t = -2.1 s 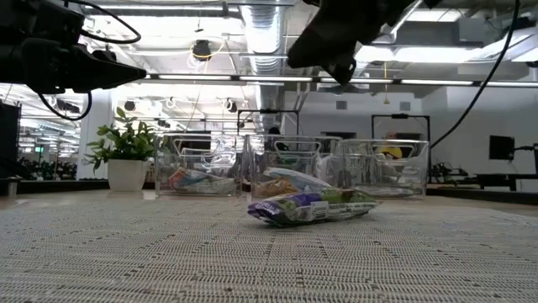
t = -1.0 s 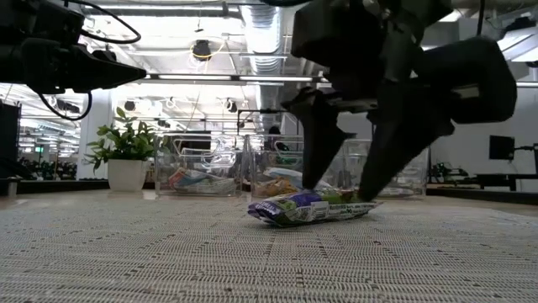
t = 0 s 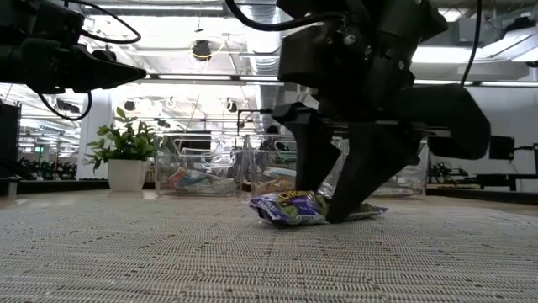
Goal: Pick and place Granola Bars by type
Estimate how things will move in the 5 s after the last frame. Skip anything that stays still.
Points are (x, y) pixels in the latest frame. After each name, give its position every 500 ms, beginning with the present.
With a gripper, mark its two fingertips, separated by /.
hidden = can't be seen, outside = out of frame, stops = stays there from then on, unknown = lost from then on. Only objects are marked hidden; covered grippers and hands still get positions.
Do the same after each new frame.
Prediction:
purple and green granola bar: (315, 208) (296, 164) (267, 81) (297, 96) (337, 121) (358, 144) (361, 176) (361, 183) stops
robot's right gripper: (332, 233)/(300, 217) (310, 204)/(305, 202) (258, 79)/(258, 81) (292, 98)/(294, 99) (333, 124)/(335, 124) (358, 141)/(362, 141) (352, 141)/(362, 141) (313, 117)/(317, 121) (316, 101)/(304, 101) (327, 121)/(307, 119) (333, 180)/(309, 176)

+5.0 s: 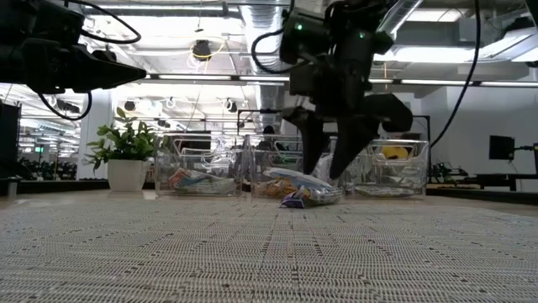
purple and green granola bar: (311, 197) (310, 197) (314, 194) (313, 194) (301, 155) (319, 119) (348, 107) (366, 135) (372, 184) stops
robot's right gripper: (333, 180)/(309, 176) (322, 202)/(301, 195) (334, 209)/(312, 203) (324, 205)/(310, 200) (308, 177)/(306, 176) (297, 104)/(297, 104) (343, 111)/(345, 111) (360, 121)/(363, 120) (355, 117)/(367, 116) (385, 55)/(376, 76) (455, 65)/(436, 94)

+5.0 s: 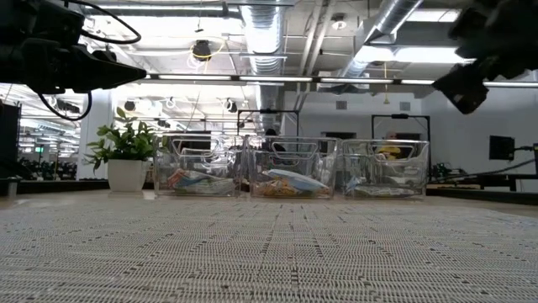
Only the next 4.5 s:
robot's right gripper: (455, 65)/(436, 94) (492, 55)/(454, 78) (500, 50)/(456, 73) (492, 59)/(453, 77) (488, 57)/(451, 77) stops

